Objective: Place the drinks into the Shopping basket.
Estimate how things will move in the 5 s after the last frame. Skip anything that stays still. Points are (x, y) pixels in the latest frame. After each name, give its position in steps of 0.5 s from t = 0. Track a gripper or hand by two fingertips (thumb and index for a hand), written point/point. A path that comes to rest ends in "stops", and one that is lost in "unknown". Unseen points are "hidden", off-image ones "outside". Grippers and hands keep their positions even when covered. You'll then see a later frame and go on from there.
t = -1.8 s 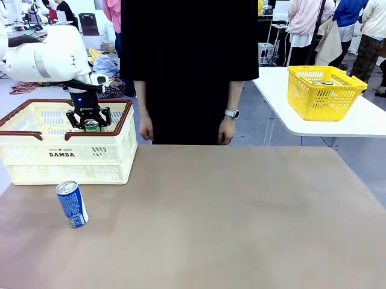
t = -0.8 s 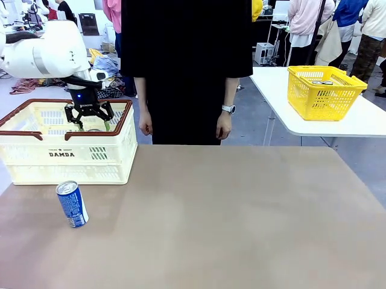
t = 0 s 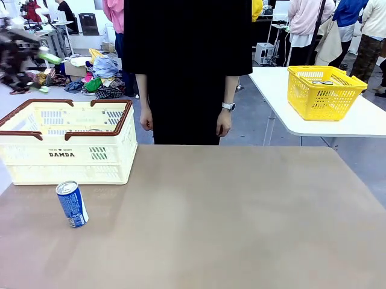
blue and white drink can: (315, 95) (315, 95) (315, 95) (315, 95) (315, 95) (315, 95) (315, 95) (315, 95) (319, 83) (332, 52) (320, 138)
hand on the left: (152, 129)/(148, 131) (153, 132)/(148, 133) (153, 135)/(148, 136) (154, 138)/(149, 139) (154, 141)/(149, 141) (155, 143)/(150, 144) (165, 144)/(160, 145) (178, 144)/(173, 145) (187, 144)/(181, 146) (176, 143)/(170, 144) (163, 135)/(158, 136)
hand on the right: (217, 134)/(221, 135) (218, 136)/(223, 137) (219, 138)/(224, 139) (221, 140)/(226, 141) (222, 142)/(227, 142) (223, 144)/(228, 144) (251, 125)/(257, 125) (287, 102)/(292, 101) (318, 72)/(324, 69) (331, 43)/(339, 39) (319, 135)/(339, 147)
robot's left gripper: (58, 65)/(50, 91) outside outside outside outside outside (31, 136)/(19, 161) (70, 157)/(51, 176) (63, 156)/(41, 173) (66, 171)/(37, 168) (78, 179)/(51, 177)

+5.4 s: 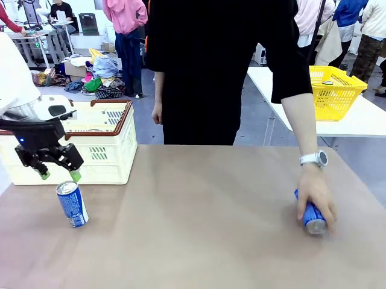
blue and white drink can: (72, 204) (72, 204) (72, 204) (72, 204) (70, 205) (67, 198) (52, 175) (44, 159) (39, 132) (38, 94) (46, 100)
hand on the left: (162, 123)/(157, 123) (160, 126)/(156, 126) (157, 133)/(152, 134) (160, 142)/(155, 143) (170, 143)/(164, 144) (171, 142)/(166, 143) (170, 140)/(165, 141) (166, 137)/(161, 139) (159, 135)/(154, 137) stops
hand on the right: (300, 219)/(332, 233) (292, 213)/(327, 222) (275, 172)/(304, 181) (234, 138)/(238, 138) (238, 141)/(243, 143) (231, 144)/(237, 145) (232, 143)/(237, 145) (229, 140)/(234, 142) (223, 137)/(227, 139) (223, 138)/(227, 140) (222, 140)/(226, 141)
robot's left gripper: (77, 180)/(49, 177) (86, 197)/(57, 192) (89, 203)/(59, 198) (88, 203)/(58, 199) (80, 204)/(62, 202) (77, 198)/(59, 196) (53, 157)/(36, 156) (54, 160)/(37, 160) (49, 132)/(30, 134) (46, 79)/(27, 80) (54, 97)/(37, 96)

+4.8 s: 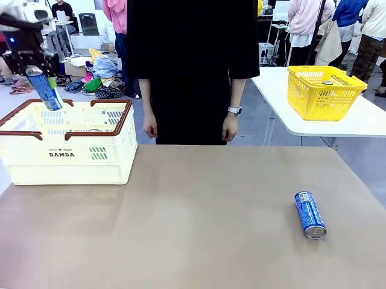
blue and white drink can: (45, 89) (50, 115) (56, 128) (59, 138) (63, 146) (65, 151) stops
robot's left gripper: (53, 86)/(36, 85) (58, 115)/(42, 115) (65, 129)/(49, 128) (66, 139)/(50, 139) (70, 145)/(54, 145) (74, 138)/(48, 138) (56, 87)/(26, 94) (2, 110)/outside outside outside outside

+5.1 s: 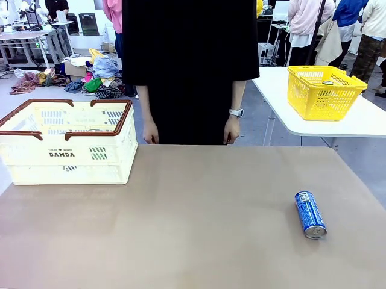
robot's right gripper: outside outside outside (360, 140)/(345, 110) (316, 188)/(286, 181) (324, 189)/(294, 186) (329, 203)/(298, 199) (326, 224)/(296, 220) (325, 222)/(295, 217) (314, 222)/(297, 219) (312, 225)/(300, 222)

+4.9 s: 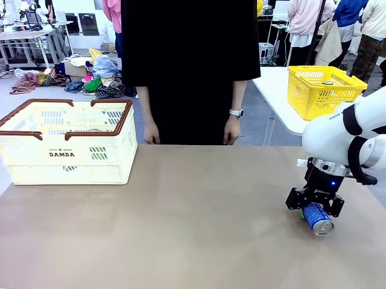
blue and white drink can: (315, 214) (314, 193) (248, 186) (189, 199) (171, 207) (171, 205) (167, 205) (165, 206) (165, 207) (165, 208) (171, 208)
robot's right gripper: (312, 225)/(300, 222) (311, 211)/(299, 209) (256, 185)/(245, 183) (178, 206)/(167, 202) (167, 216)/(156, 212) (167, 212)/(157, 208) (167, 212)/(156, 208) (168, 212)/(157, 211) (169, 214)/(158, 213) (174, 214)/(157, 211) (180, 199)/(151, 194)

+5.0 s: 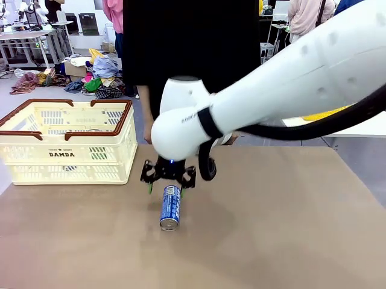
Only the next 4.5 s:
green drink can: hidden hidden hidden (325, 95) (325, 95) (325, 95) (324, 95) (326, 76) (328, 53) (290, 95)
hand on the left: (157, 143)/(152, 144) (159, 143)/(153, 144) (162, 143)/(157, 144) (170, 143)/(164, 145) (183, 143)/(178, 145) (188, 143)/(183, 144) (186, 143)/(181, 144) (180, 143)/(175, 145) (169, 143)/(164, 144) (157, 140)/(152, 140)
hand on the right: (224, 143)/(229, 144) (224, 143)/(229, 144) (226, 141)/(231, 141) (250, 125)/(256, 125) (303, 91)/(313, 89) (324, 83)/(334, 83) (322, 85)/(331, 85) (327, 72)/(333, 67) (320, 60)/(332, 46) (277, 100)/(297, 92)
robot's left gripper: outside outside outside outside outside outside outside outside (20, 145)/(4, 163) (115, 161)/(89, 169)
robot's right gripper: (180, 199)/(151, 194) (222, 171)/(189, 160) (301, 201)/(286, 172) (305, 203)/(294, 173) (337, 167)/(340, 132) outside outside outside stops

